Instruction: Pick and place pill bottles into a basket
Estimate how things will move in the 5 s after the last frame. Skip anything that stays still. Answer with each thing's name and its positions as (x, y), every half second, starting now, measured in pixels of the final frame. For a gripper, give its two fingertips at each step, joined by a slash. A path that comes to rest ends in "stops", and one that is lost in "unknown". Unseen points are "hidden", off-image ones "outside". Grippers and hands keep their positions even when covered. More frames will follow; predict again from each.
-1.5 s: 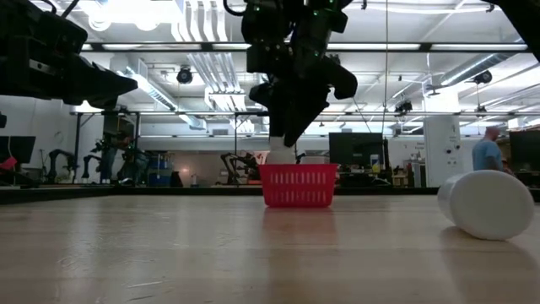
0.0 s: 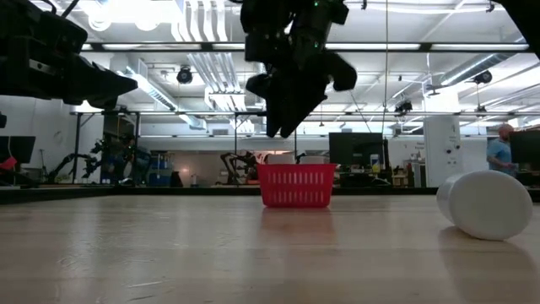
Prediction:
robot's right gripper: (281, 134)/(270, 134) (325, 96)/(306, 102) (393, 82)/(365, 93) (427, 97)/(398, 108) (403, 31)/(376, 41) (440, 72)/(411, 83) (465, 92)/(436, 106) (469, 158)/(436, 168) (465, 173)/(432, 182) (470, 162)/(423, 178) (469, 186)/(420, 198)

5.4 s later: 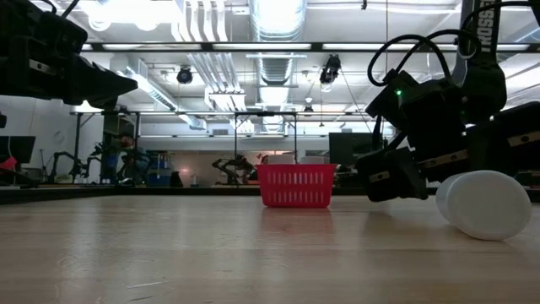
white pill bottle: (483, 204) (483, 204) (483, 204) (483, 204) (485, 204) (491, 204) (462, 205) (443, 205) (481, 206) (522, 205) (537, 204)
robot's right gripper: (473, 181)/(423, 192) (486, 180)/(433, 191) (479, 180)/(427, 192) (481, 184)/(429, 195) (483, 186)/(431, 196) (476, 194)/(445, 200) (467, 198)/(455, 200) (450, 210)/(424, 213) (480, 182)/(426, 193) outside/(478, 201) outside/(519, 212)

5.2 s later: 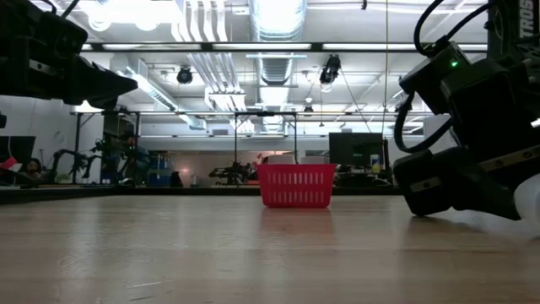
white pill bottle: (538, 204) (538, 201) (526, 201) (455, 180) (404, 133) (372, 121) (351, 126) (342, 118) (329, 128) (315, 137) (315, 142)
robot's right gripper: outside/(524, 214) outside/(522, 217) outside/(506, 210) (483, 172)/(441, 178) (426, 119)/(399, 120) (392, 113)/(370, 110) (364, 113)/(344, 108) (358, 108)/(338, 103) (344, 121)/(325, 117) (327, 126)/(307, 122) (327, 127)/(308, 123)

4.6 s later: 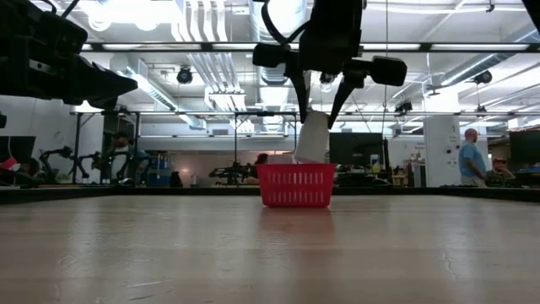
white pill bottle: (312, 139) (316, 143) (321, 152) (322, 157) (320, 157) (318, 169) (317, 178) stops
robot's right gripper: (326, 127)/(307, 123) (328, 128)/(309, 124) (337, 140)/(318, 138) (334, 143)/(314, 140) (333, 143)/(313, 140) (338, 146)/(315, 143) (338, 144)/(310, 138) (302, 52)/(279, 59) outside outside outside

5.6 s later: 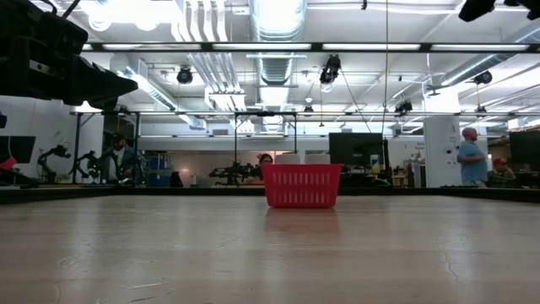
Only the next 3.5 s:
robot's right gripper: outside outside (446, 15)/(444, 16) (427, 76)/(427, 76) stops

